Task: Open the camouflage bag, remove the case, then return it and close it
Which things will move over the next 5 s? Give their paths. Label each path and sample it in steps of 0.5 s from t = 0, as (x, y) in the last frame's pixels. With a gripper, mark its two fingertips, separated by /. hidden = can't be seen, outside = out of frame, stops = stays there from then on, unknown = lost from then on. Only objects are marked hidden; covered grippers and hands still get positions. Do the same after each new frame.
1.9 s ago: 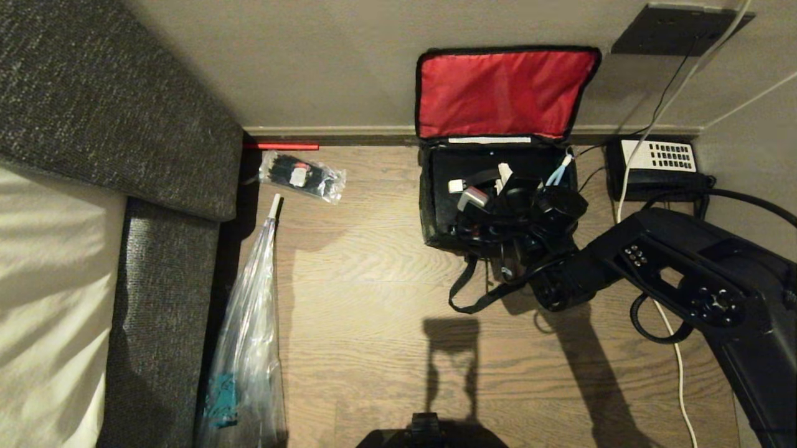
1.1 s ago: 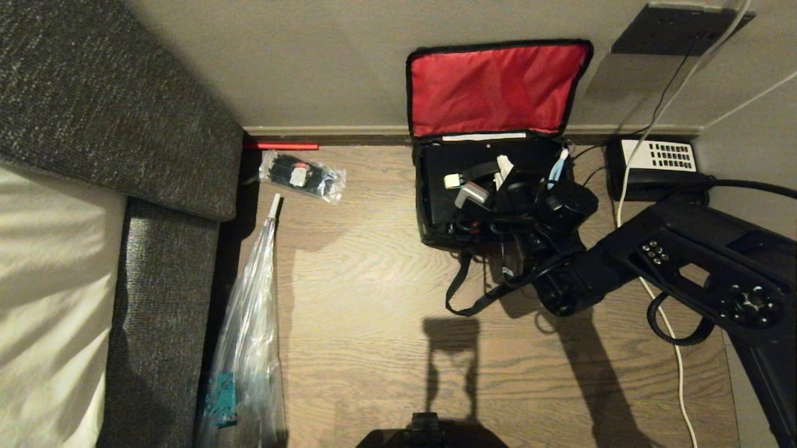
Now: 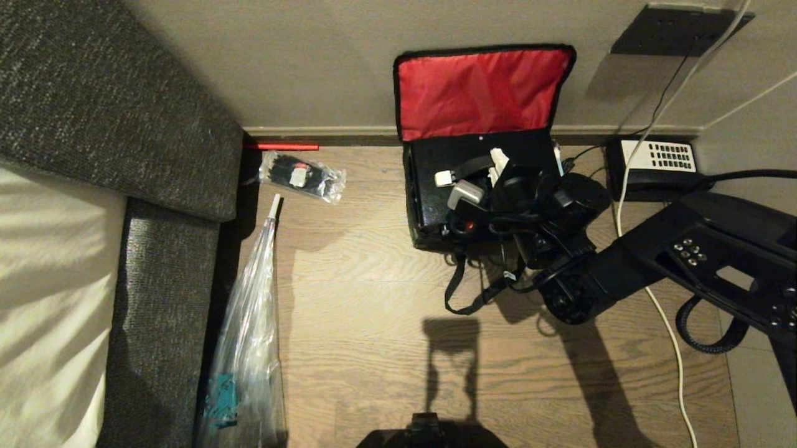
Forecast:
black case with handle: (482, 188) (482, 181) (494, 172) (505, 167) (516, 162) (528, 160) (540, 158) (555, 167) (573, 163) (584, 156) (566, 151)
robot's right gripper: (491, 139)/(493, 135) (493, 126)/(495, 122) (510, 108)/(513, 103) (524, 102)/(527, 97) (540, 96)/(543, 90) (554, 93)/(558, 88) (571, 91)/(575, 85) (586, 105)/(590, 99) (619, 104)/(623, 98) (625, 93)/(629, 87) (602, 87)/(605, 81)

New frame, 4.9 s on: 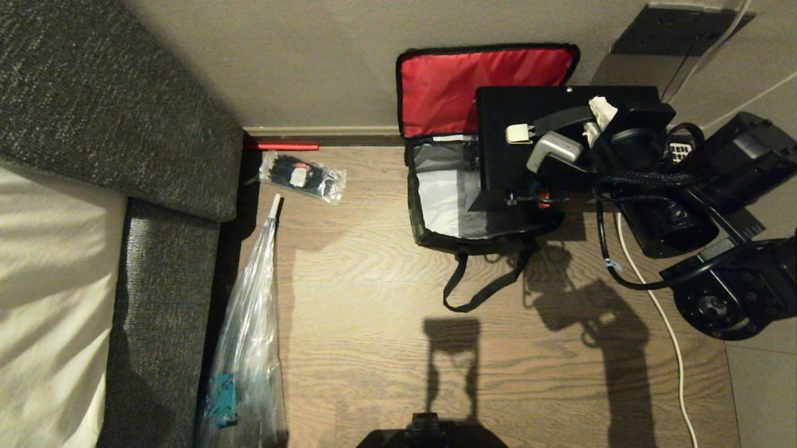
black case with handle: (565, 151) (567, 155) (564, 163) (577, 158) (603, 153) (625, 150) (641, 146) (652, 143) (662, 142) (679, 141) (691, 142)
robot's right gripper: (603, 87)/(607, 81) (601, 92)/(605, 86) (602, 101)/(605, 95) (616, 97)/(619, 91) (642, 93)/(646, 87) (674, 86)/(678, 80) (692, 86)/(696, 80) (710, 88)/(714, 83) (726, 89)/(730, 84) (750, 88)/(754, 82) (769, 87)/(774, 82)

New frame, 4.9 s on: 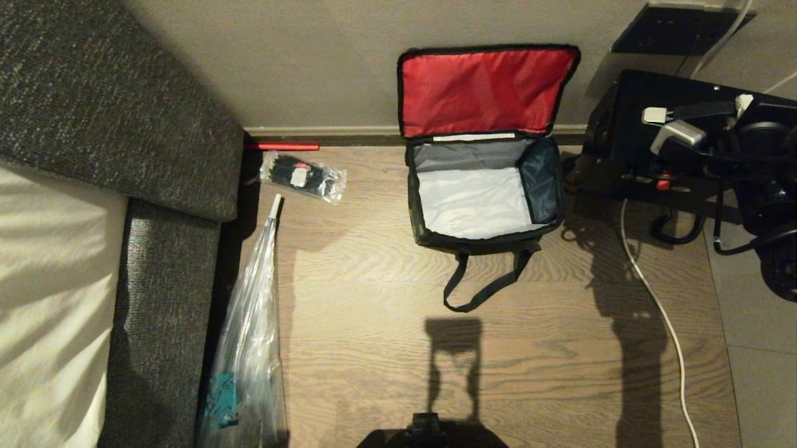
black case with handle: (691, 141) (686, 151) (681, 161) (668, 172) (656, 183) (649, 193) (649, 200) (647, 209) (642, 220) (642, 226) (644, 230)
robot's right gripper: (769, 87)/(774, 81) (768, 98)/(772, 93) (756, 118)/(760, 113) (730, 140)/(733, 136) (714, 155)/(717, 151) (711, 166)/(713, 162) (714, 175)/(717, 170) (715, 180)/(718, 176) (704, 194)/(706, 190) (695, 201)/(697, 197) (692, 205)/(694, 202)

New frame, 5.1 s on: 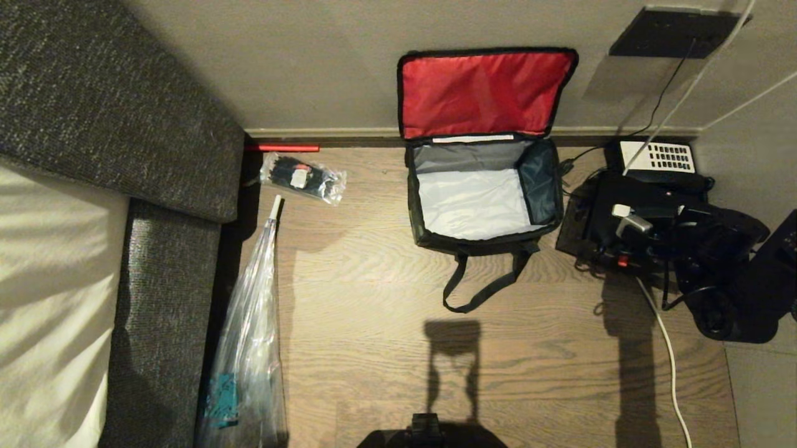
robot's right gripper: (691, 209)/(693, 205) (684, 223)/(698, 199) (678, 252)/(695, 213) (689, 234)/(704, 211) (792, 219)/(794, 218) outside outside outside stops

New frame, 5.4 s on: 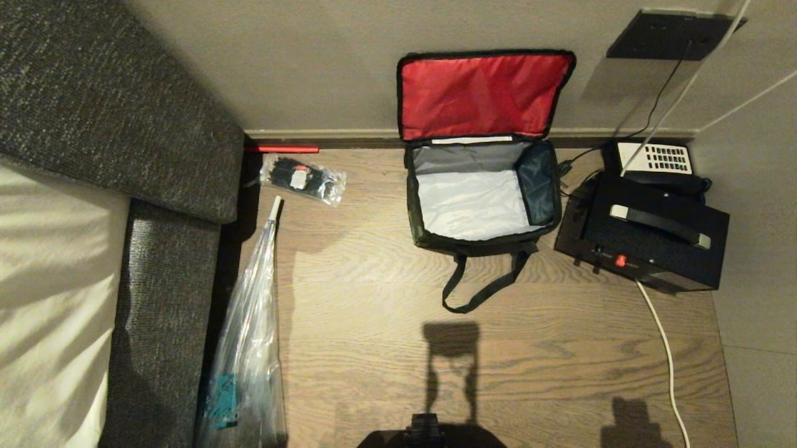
robot's right gripper: outside outside outside outside outside outside outside outside (660, 231)/(661, 231) (643, 199)/(643, 199) (671, 213)/(672, 212)

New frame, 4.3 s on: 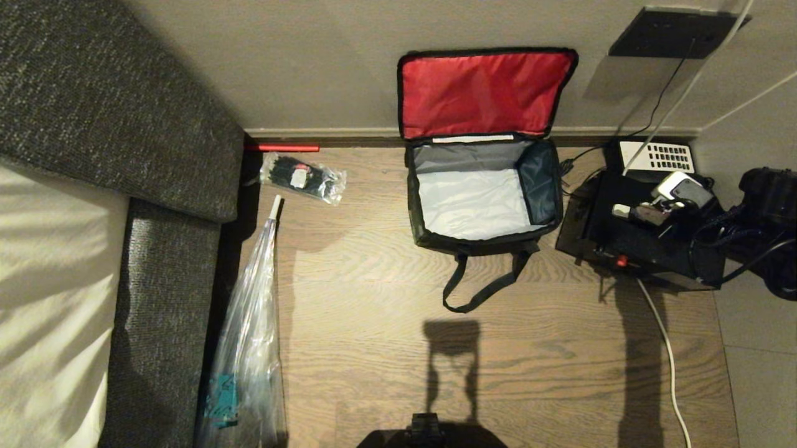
robot's right gripper: (646, 205)/(647, 204) (647, 213)/(648, 212) (715, 227)/(717, 226) (697, 234)/(698, 233) (677, 236)/(699, 215) (679, 240)/(713, 205) (675, 249)/(710, 209) (667, 244)/(706, 205) (663, 234)/(707, 198) (655, 232)/(699, 199) (652, 235)/(695, 204)

